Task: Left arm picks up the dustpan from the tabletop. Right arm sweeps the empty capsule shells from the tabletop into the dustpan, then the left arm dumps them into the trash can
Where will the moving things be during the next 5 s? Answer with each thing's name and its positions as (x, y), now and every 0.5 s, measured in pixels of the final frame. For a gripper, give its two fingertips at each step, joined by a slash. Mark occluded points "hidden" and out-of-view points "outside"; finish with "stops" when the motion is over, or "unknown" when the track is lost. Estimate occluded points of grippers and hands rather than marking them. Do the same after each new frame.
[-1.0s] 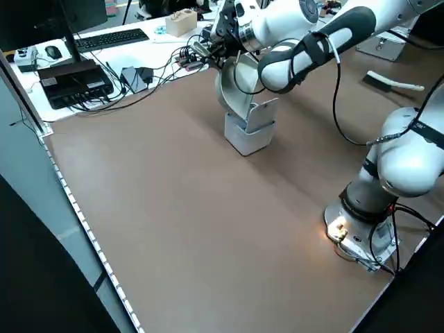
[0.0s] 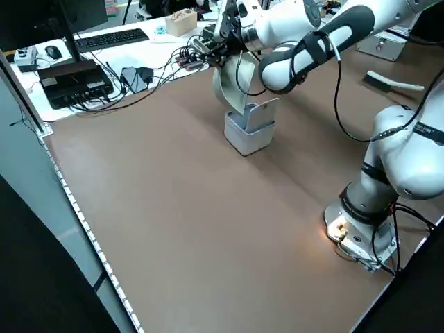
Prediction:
pale green dustpan: (231, 78) (233, 78) (236, 78) (237, 76) (236, 72) (235, 68) (233, 66) (232, 65) (221, 65) (210, 66) (199, 68)
black robot gripper: (203, 56)/(209, 50) (207, 56)/(213, 49) (212, 55)/(217, 48) (213, 53)/(219, 46) (208, 49)/(214, 42) (203, 45)/(210, 38) (198, 44)/(204, 38) (193, 47)/(198, 41) (182, 53)/(186, 46) (171, 58)/(174, 51) (161, 66)/(163, 58)

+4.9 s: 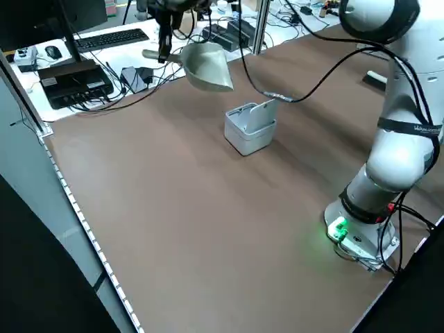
pale green dustpan: (201, 66) (191, 81) (189, 92) (187, 102) (185, 112) (183, 117) stops
black robot gripper: (162, 63)/(164, 55) (156, 85)/(158, 76) (155, 97)/(157, 88) (154, 108)/(156, 99) (152, 117)/(154, 108) (151, 122)/(153, 113) (152, 124)/(153, 115) (156, 106)/(159, 96) (164, 65)/(170, 54) (168, 42)/(176, 31) outside

